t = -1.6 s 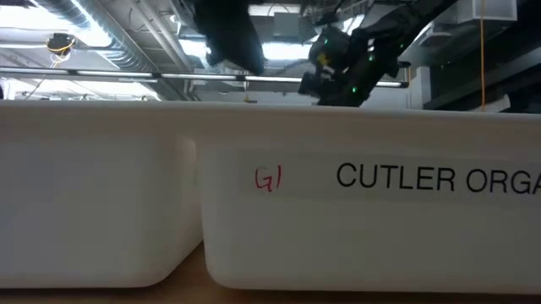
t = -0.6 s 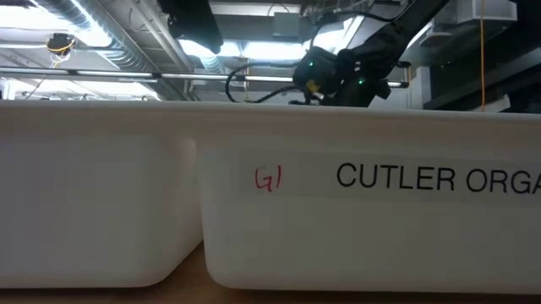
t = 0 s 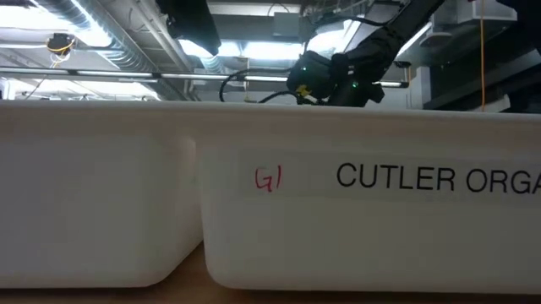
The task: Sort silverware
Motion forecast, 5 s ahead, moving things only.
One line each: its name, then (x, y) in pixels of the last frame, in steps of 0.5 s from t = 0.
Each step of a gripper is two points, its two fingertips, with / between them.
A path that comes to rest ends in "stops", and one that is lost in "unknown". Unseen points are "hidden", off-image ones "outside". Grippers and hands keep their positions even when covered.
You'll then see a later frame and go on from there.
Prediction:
left gripper: (174, 38)/(216, 55) (160, 20)/(209, 31) (153, 10)/(206, 18) outside outside outside outside outside outside outside outside
right gripper: (324, 150)/(330, 151) (279, 118)/(285, 119) (255, 101)/(261, 102) outside outside outside outside outside outside outside outside

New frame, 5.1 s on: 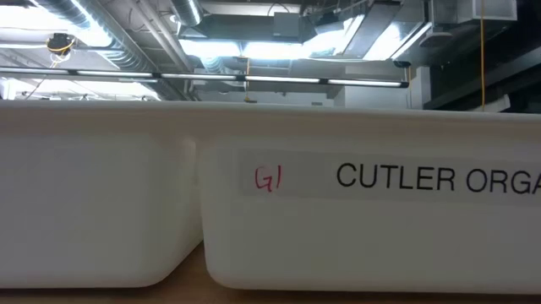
left gripper: outside (298, 65)/(305, 62) (290, 98)/(298, 95) (281, 133)/(291, 131) (264, 138)/(281, 135) (232, 83)/(269, 76) (214, 66)/(252, 62) (210, 79)/(252, 88) (208, 92)/(252, 107) (208, 95)/(252, 111) (208, 95)/(252, 111)
right gripper: outside (341, 31)/(346, 32) (340, 31)/(345, 32) (340, 31)/(345, 32) (334, 43)/(339, 44) (317, 78)/(323, 79) (299, 118)/(312, 121) (301, 136)/(323, 139) (308, 152)/(332, 154) (317, 164)/(340, 166) (321, 172)/(340, 173)

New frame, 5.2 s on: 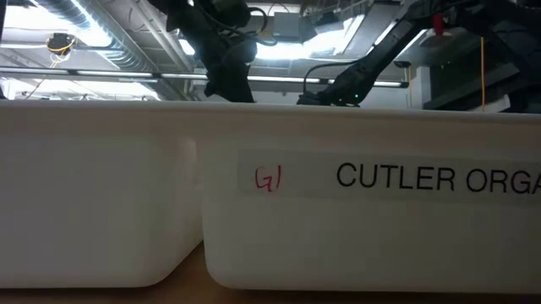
metal spoon: hidden hidden hidden hidden (299, 83) (291, 53) (287, 35) stops
left gripper: (208, 95)/(252, 111) (208, 95)/(252, 111) (233, 91)/(264, 99) (258, 86)/(275, 87) (279, 80)/(286, 74) (286, 68)/(293, 61) (291, 60)/(298, 52) (301, 54)/(304, 38) (299, 52)/(303, 41) (296, 53)/(300, 47) (295, 58)/(300, 53)
right gripper: (321, 174)/(336, 175) (325, 175)/(331, 176) (315, 142)/(320, 144) (304, 110)/(308, 112) (293, 77)/(297, 81) (285, 45)/(289, 49) (280, 25)/(283, 29) (280, 19)/(283, 24) (280, 17)/(284, 22) (282, 16)/(285, 25) (296, 28)/(297, 42)

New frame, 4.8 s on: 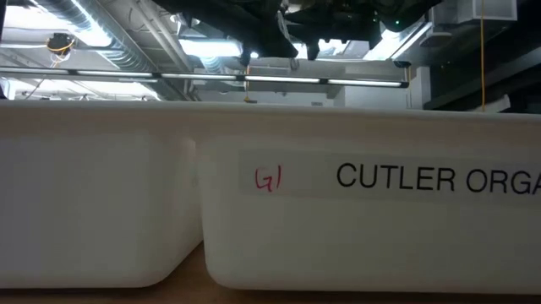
metal spoon: (287, 35) (294, 34) (309, 43) (324, 52) (332, 58) hidden hidden hidden hidden hidden hidden
left gripper: (293, 57)/(298, 52) (298, 58)/(303, 54) (289, 90)/(294, 86) (279, 121)/(286, 117) (265, 139)/(286, 123) (223, 117)/(268, 94) (115, 64)/(156, 63) (0, 35)/(30, 36) outside outside outside
right gripper: (283, 16)/(287, 31) (314, 45)/(311, 57) (324, 70)/(337, 76) (333, 96)/(363, 94) (336, 104)/(371, 98) (337, 100)/(370, 94) (347, 97)/(374, 91) (363, 84)/(379, 80) (373, 65)/(382, 66) (377, 60)/(384, 62) (376, 60)/(383, 62)

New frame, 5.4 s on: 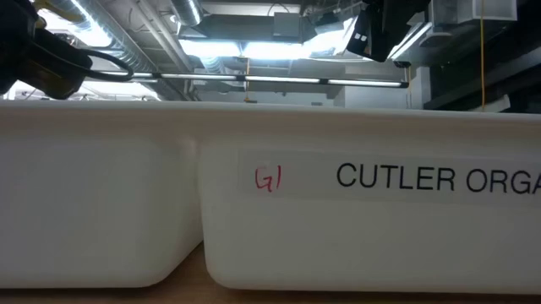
metal fork: hidden hidden hidden hidden (49, 61) (224, 71) (319, 97) (336, 115) hidden hidden hidden
left gripper: outside (7, 157)/(32, 157) (21, 151)/(30, 151) (43, 105)/(51, 106) (64, 58)/(73, 60) (234, 55)/(240, 53) (326, 83)/(332, 78) (338, 110)/(345, 98) (307, 115)/(324, 98) (242, 123)/(275, 117) (191, 129)/(236, 132)
right gripper: (376, 60)/(383, 62) (376, 60)/(383, 62) (376, 60)/(383, 62) (376, 60)/(383, 62) (376, 60)/(383, 62) (408, 51)/(414, 52) (419, 42)/(425, 43) (410, 44)/(416, 45) (380, 65)/(390, 67) (331, 102)/(350, 105) (292, 136)/(318, 139)

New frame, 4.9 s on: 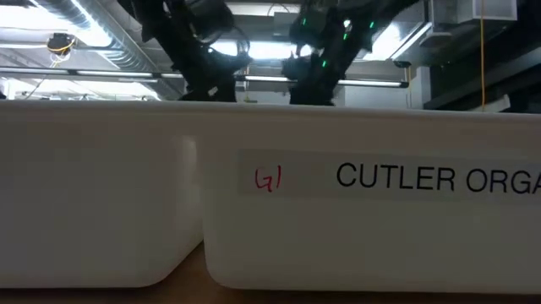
left gripper: (190, 128)/(237, 132) (193, 133)/(234, 135) (193, 137)/(230, 139) (184, 139)/(220, 141) (179, 139)/(214, 140) (203, 139)/(237, 139) (227, 143)/(256, 140) (207, 160)/(237, 160) (209, 163)/(237, 163) (211, 175)/(230, 175) (215, 176)/(224, 176)
right gripper: (292, 133)/(318, 135) (295, 151)/(319, 154) (296, 159)/(317, 162) (296, 160)/(312, 162) (298, 160)/(310, 162) (300, 157)/(312, 159) (301, 139)/(315, 142) (303, 128)/(320, 132) (303, 127)/(320, 131) (303, 127)/(320, 131) (310, 130)/(327, 133)

